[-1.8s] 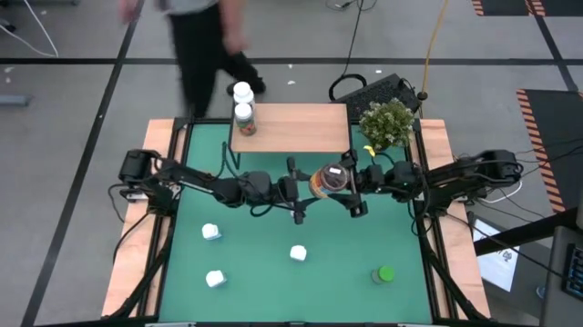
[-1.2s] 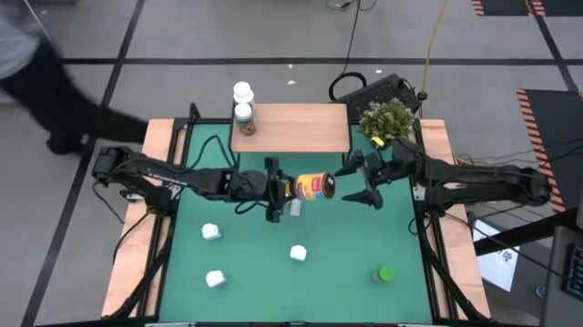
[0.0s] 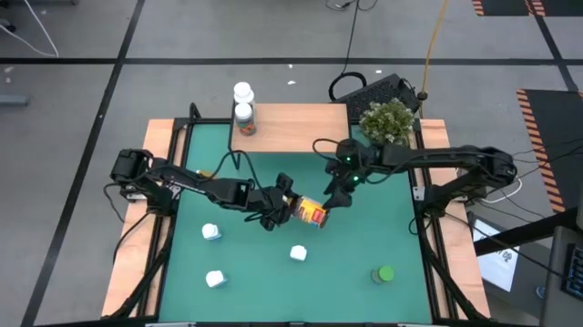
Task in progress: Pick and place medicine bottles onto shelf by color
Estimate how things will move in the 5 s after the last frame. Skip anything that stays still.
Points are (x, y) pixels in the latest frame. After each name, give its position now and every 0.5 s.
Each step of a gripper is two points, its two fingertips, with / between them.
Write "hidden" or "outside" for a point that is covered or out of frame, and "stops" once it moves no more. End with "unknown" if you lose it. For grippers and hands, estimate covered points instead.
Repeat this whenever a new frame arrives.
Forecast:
brown bottle with yellow cap: (308, 211) (306, 208) (307, 203) (307, 198) (315, 195) (323, 196) (323, 195) (323, 193) (323, 191) (286, 168) (263, 152)
robot's left gripper: (298, 194)/(293, 206) (298, 194)/(293, 205) (298, 192)/(293, 204) (295, 183)/(294, 199) (293, 178)/(294, 199) (310, 183)/(309, 205) (314, 182)/(312, 206) (322, 180)/(322, 203) (321, 179)/(322, 194) (289, 155)/(295, 169) (257, 136)/(267, 147)
robot's right gripper: (322, 208)/(323, 196) (316, 218)/(317, 206) (317, 221)/(317, 210) (316, 215)/(315, 197) (327, 208)/(324, 187) (328, 213)/(324, 190) (327, 211)/(324, 188) (326, 208)/(324, 186) (326, 207)/(324, 183) (324, 198)/(326, 172) (323, 200)/(325, 175)

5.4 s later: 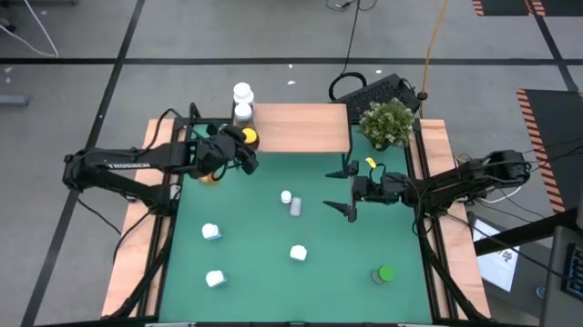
robot's left gripper: (246, 129)/(256, 139) (239, 120)/(251, 129) (242, 118)/(253, 126) (243, 118)/(254, 127) (241, 117)/(255, 128) (240, 116)/(255, 129) (235, 114)/(253, 129) (220, 116)/(238, 131) (225, 139)/(241, 154) (232, 136)/(248, 150) (233, 132)/(249, 145)

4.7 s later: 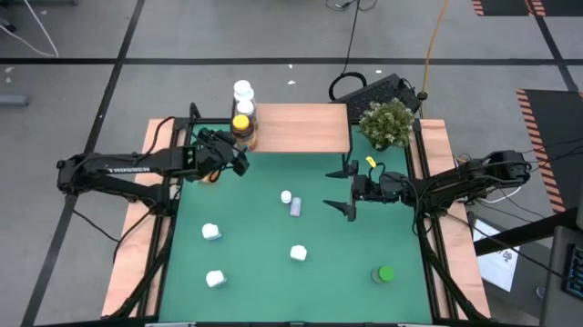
bottle with green cap: (383, 274) (383, 274) (383, 274) (383, 274) (383, 274) (383, 274) (383, 274) (383, 274) (383, 274) (378, 273) (367, 268)
robot's left gripper: (231, 134)/(247, 147) (234, 131)/(250, 145) (235, 130)/(252, 143) (236, 135)/(251, 149) (237, 143)/(250, 160) (259, 168)/(268, 189) (290, 181)/(295, 205) (305, 184)/(307, 207) stops
robot's right gripper: (323, 200)/(325, 176) (323, 200)/(325, 176) (323, 200)/(325, 176) (323, 201)/(325, 177) (325, 210)/(323, 187) (321, 209)/(320, 191) (345, 230)/(344, 212) (397, 247)/(396, 229) (403, 270)/(401, 252) (392, 277)/(389, 260) (374, 276)/(368, 264)

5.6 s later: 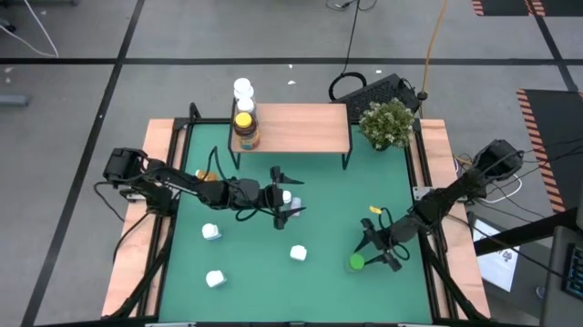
bottle with green cap: (354, 263) (352, 261) (349, 260) (347, 259) (347, 259) (347, 259) (347, 259) (345, 256) (335, 233) (323, 227) (323, 231)
robot's left gripper: (304, 184)/(306, 207) (304, 184)/(306, 208) (302, 181)/(305, 204) (302, 181)/(305, 204) (302, 183)/(304, 207) (303, 186)/(305, 209) (304, 183)/(305, 207) (304, 183)/(305, 207) (314, 203)/(308, 227) (319, 217)/(308, 240) (329, 218)/(318, 240)
robot's right gripper: (363, 265)/(355, 253) (359, 260)/(352, 248) (349, 237)/(347, 224) (346, 205)/(347, 190) (365, 227)/(365, 207) (366, 270)/(364, 250) (352, 271)/(347, 251) (343, 265)/(339, 252) (333, 248)/(326, 235) (321, 242)/(313, 230) (321, 242)/(314, 229)

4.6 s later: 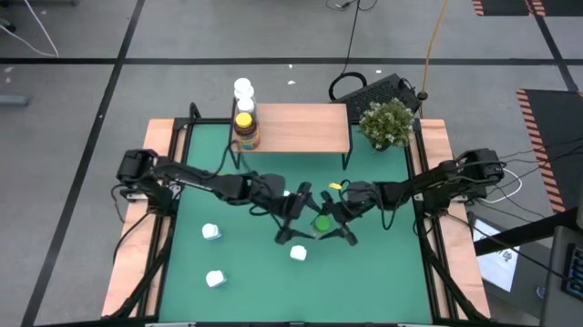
bottle with green cap: (321, 225) (323, 230) (322, 226) (322, 222) (325, 200) (326, 190) (327, 190) (321, 194) (315, 183) (305, 162) (284, 103)
robot's left gripper: (325, 214)/(315, 237) (329, 218)/(318, 240) (326, 216)/(320, 234) (326, 217)/(322, 231) (326, 190)/(327, 204) (328, 176)/(333, 190) (327, 177)/(331, 190) (333, 194)/(332, 213) (331, 198)/(331, 211) (306, 148)/(311, 161) (281, 89)/(289, 100)
robot's right gripper: (319, 239)/(312, 226) (321, 242)/(314, 229) (317, 237)/(312, 223) (318, 237)/(312, 223) (320, 215)/(320, 195) (320, 202)/(323, 184) (322, 202)/(324, 190) (325, 220)/(322, 207) (326, 224)/(322, 206) (333, 203)/(335, 183) (332, 202)/(334, 182)

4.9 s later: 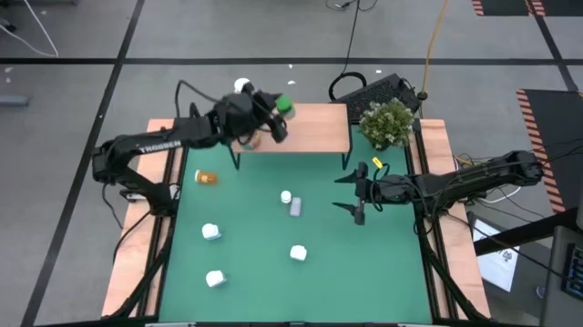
bottle with green cap: (285, 107) (281, 96) (278, 99) stops
robot's left gripper: (283, 95)/(291, 105) (281, 86)/(289, 95) (275, 90)/(283, 99) (273, 89)/(282, 99) (273, 88)/(283, 100) (273, 85)/(285, 99) (281, 97)/(293, 114) (266, 178)/(271, 190) (246, 195)/(252, 204) (285, 227)/(285, 239) (303, 238)/(300, 256)
robot's right gripper: (332, 203)/(334, 183) (332, 200)/(334, 180) (333, 200)/(335, 181) (333, 201)/(335, 181) (333, 201)/(336, 182) (333, 201)/(336, 182) (339, 203)/(339, 183) (341, 209)/(337, 188) (308, 207)/(310, 188) (306, 224)/(302, 206) (305, 216)/(303, 197)

